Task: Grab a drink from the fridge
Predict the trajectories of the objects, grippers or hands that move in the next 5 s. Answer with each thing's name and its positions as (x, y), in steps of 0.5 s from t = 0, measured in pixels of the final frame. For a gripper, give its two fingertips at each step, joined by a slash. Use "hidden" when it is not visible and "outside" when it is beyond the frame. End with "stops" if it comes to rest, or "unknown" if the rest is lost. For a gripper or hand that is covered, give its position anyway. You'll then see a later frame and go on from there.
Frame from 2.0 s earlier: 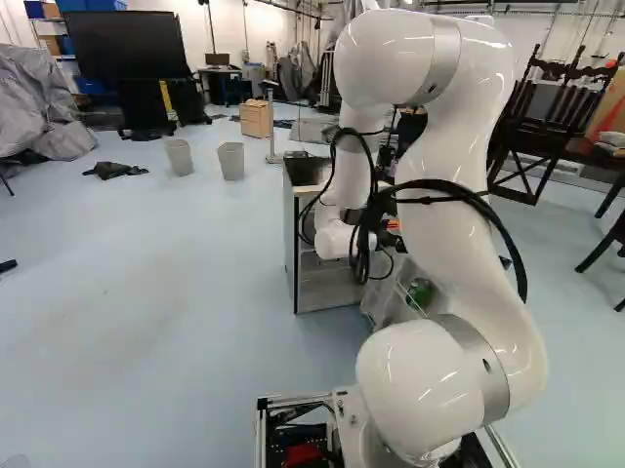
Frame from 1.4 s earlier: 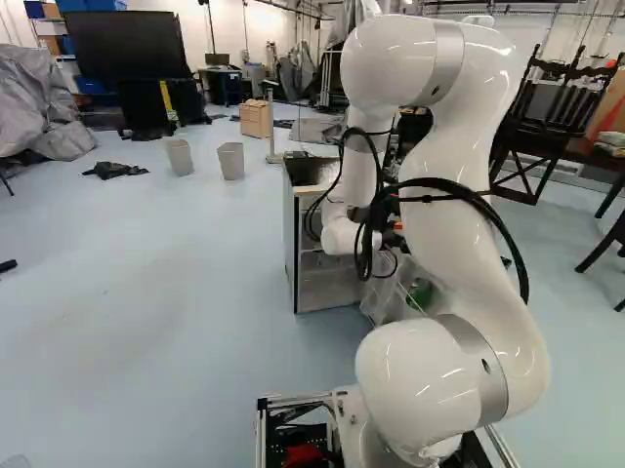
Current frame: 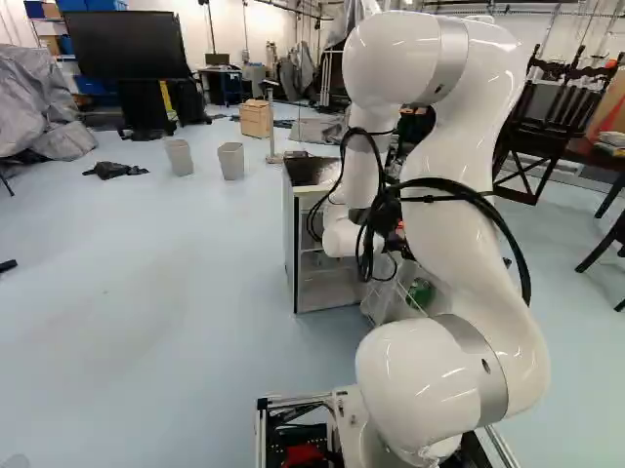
robot's right gripper: (410, 228)/(442, 254) (416, 230)/(449, 257) (420, 231)/(452, 258) (419, 235)/(451, 261) (420, 237)/(451, 263) (423, 237)/(454, 263) (430, 240)/(452, 259) (436, 245)/(447, 254) (431, 244)/(442, 254) (422, 236)/(435, 244) (407, 228)/(421, 234)

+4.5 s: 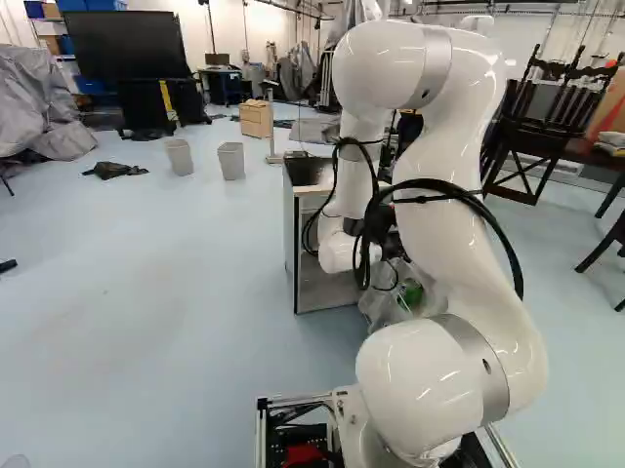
robot's right gripper: (422, 236)/(435, 244) (407, 228)/(421, 234) (386, 221)/(400, 226) (365, 218)/(379, 222) (342, 218)/(356, 220) (323, 218)/(337, 218) (309, 217)/(324, 217) (298, 216)/(312, 216) (301, 208)/(315, 208) (306, 199)/(320, 200) (300, 194)/(314, 194)

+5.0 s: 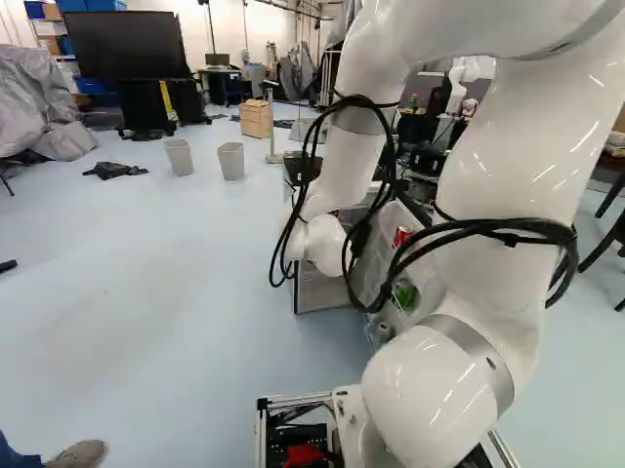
red soda can: hidden hidden (307, 193) (313, 192) (320, 190) (325, 188) (331, 183) (336, 177) stops
robot's right gripper: (300, 194)/(314, 194) (293, 188)/(307, 188) (299, 182)/(314, 181) (306, 181)/(320, 180) (312, 181)/(325, 180) (317, 177)/(330, 175) (323, 173)/(336, 171) (330, 167)/(342, 165) stops

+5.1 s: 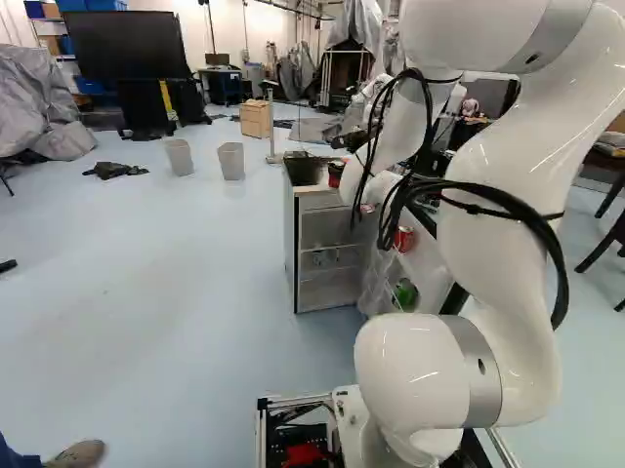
robot's right gripper: (329, 164)/(341, 162) (328, 160)/(340, 158) (327, 158)/(338, 156) (327, 160)/(339, 158) (325, 161)/(341, 158) (322, 165)/(354, 158) (336, 162)/(371, 157) (364, 162)/(402, 164) (393, 167)/(432, 177) (412, 175)/(450, 194) (420, 183)/(455, 208)

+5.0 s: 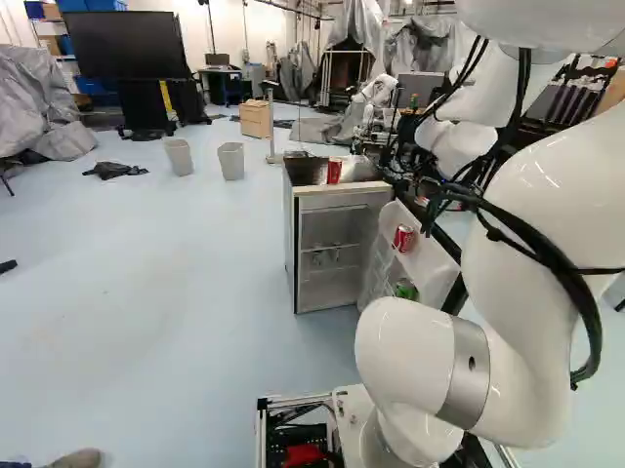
mini fridge door: (404, 282) (404, 282) (404, 282) (404, 282) (404, 282) (404, 282) (404, 282) (404, 282) (404, 282) (400, 283) (389, 285)
red soda can: (403, 239) (403, 239) (403, 239) (403, 239) (403, 239) (403, 239) (403, 239) (403, 239) (403, 239) (397, 238) (388, 236)
green soda can: (405, 294) (405, 294) (405, 294) (405, 294) (405, 294) (405, 294) (405, 294) (405, 294) (405, 294) (394, 294) (379, 292)
robot's right gripper: (420, 183)/(455, 208) (420, 193)/(450, 222) (432, 194)/(461, 225) (450, 198)/(479, 230) (450, 207)/(479, 240) (447, 216)/(474, 248) (442, 223)/(470, 255) (436, 224)/(464, 255) (430, 224)/(458, 256) (425, 225)/(453, 256) (419, 225)/(448, 256)

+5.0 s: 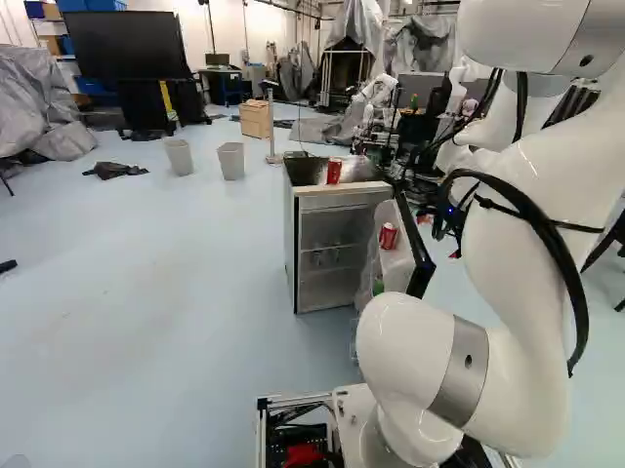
mini fridge door: (389, 285) (378, 285) (369, 285) (361, 284) (354, 281) (350, 278) (347, 275) (347, 274) stops
red soda can: (388, 236) (381, 234) (377, 232) (372, 229) (368, 227) hidden hidden hidden hidden hidden hidden
robot's right gripper: (419, 225)/(448, 256) (413, 225)/(442, 256) (406, 224)/(435, 254) (398, 223)/(428, 252) (391, 222)/(420, 250) (383, 221)/(412, 248) (374, 221)/(405, 247) (363, 223)/(395, 249) (353, 227)/(387, 252) (339, 229)/(374, 252) (324, 230)/(360, 251)

